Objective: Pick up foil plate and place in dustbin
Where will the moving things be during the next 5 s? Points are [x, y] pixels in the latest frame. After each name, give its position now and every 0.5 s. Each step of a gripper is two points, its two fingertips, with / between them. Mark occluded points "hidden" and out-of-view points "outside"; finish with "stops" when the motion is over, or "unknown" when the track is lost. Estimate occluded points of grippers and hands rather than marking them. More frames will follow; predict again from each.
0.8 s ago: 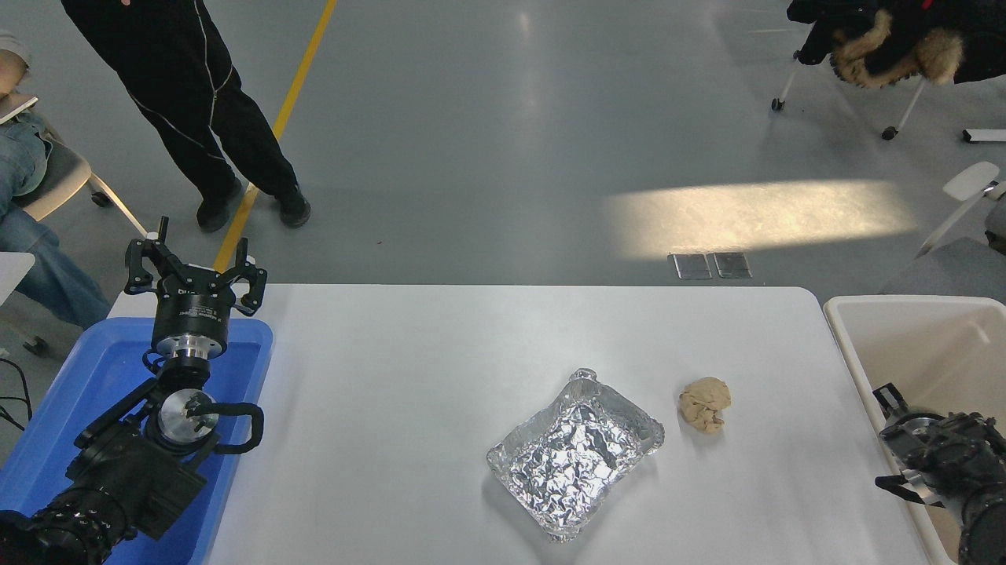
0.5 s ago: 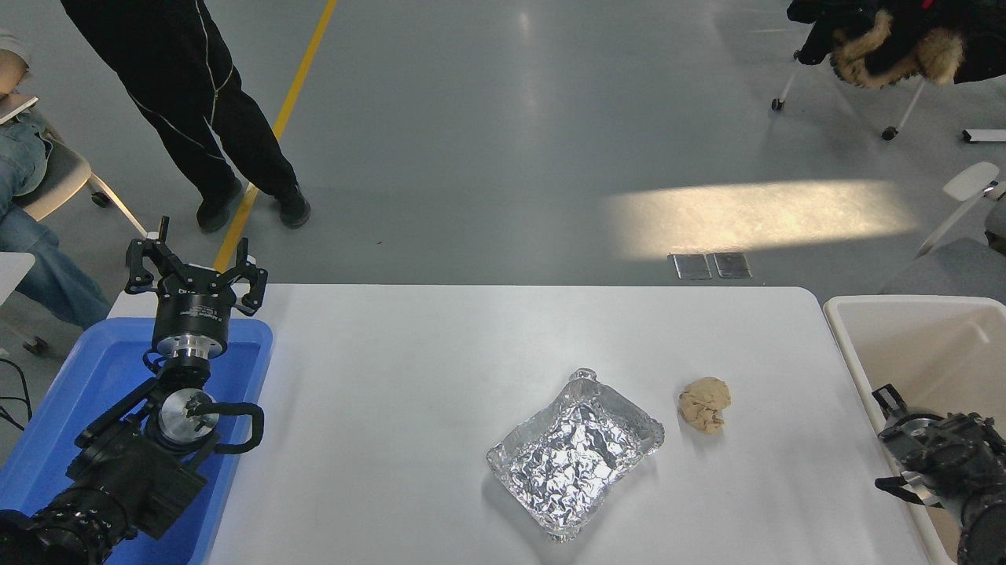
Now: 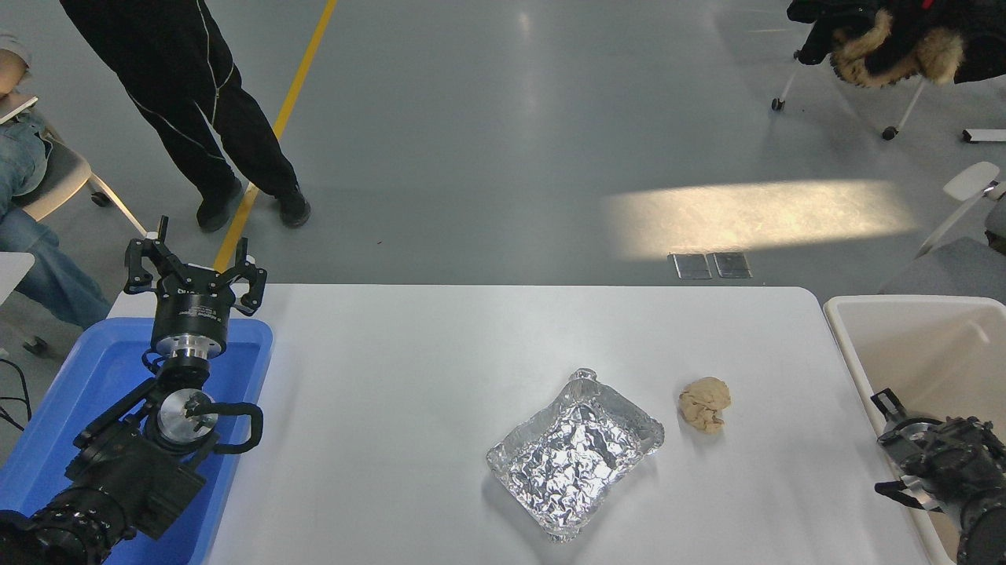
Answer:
robot's right gripper: [908, 423]/[908, 423] [870, 374]/[892, 404] [851, 290]/[895, 335] [752, 290]/[815, 331] [693, 270]/[777, 303] [693, 282]/[778, 312] [707, 381]/[782, 411] [670, 447]/[734, 488] [625, 467]/[678, 510] [602, 461]/[635, 493] [608, 480]/[608, 480]

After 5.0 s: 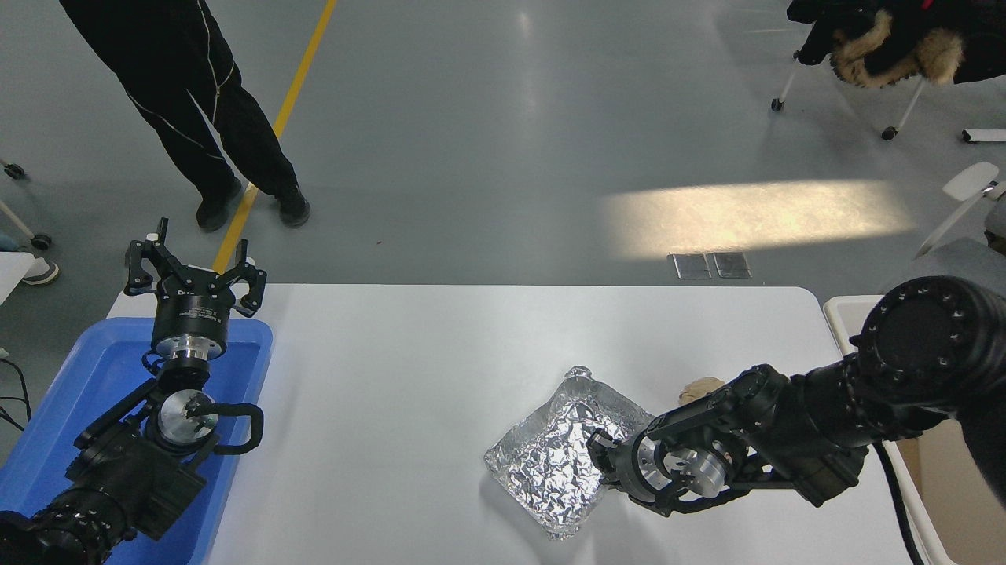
aluminium foil tray: [572, 450] [582, 426] [582, 373] [579, 307] [636, 297] [755, 317] [864, 348] [949, 386] [975, 411] hidden hidden
robot's right gripper: [608, 480]/[608, 480] [612, 472]/[612, 472] [643, 383]/[643, 383] [644, 298]/[644, 298] [693, 304]/[693, 304] [797, 340]/[797, 340] [919, 386]/[919, 386] outside outside outside [941, 317]/[978, 375]

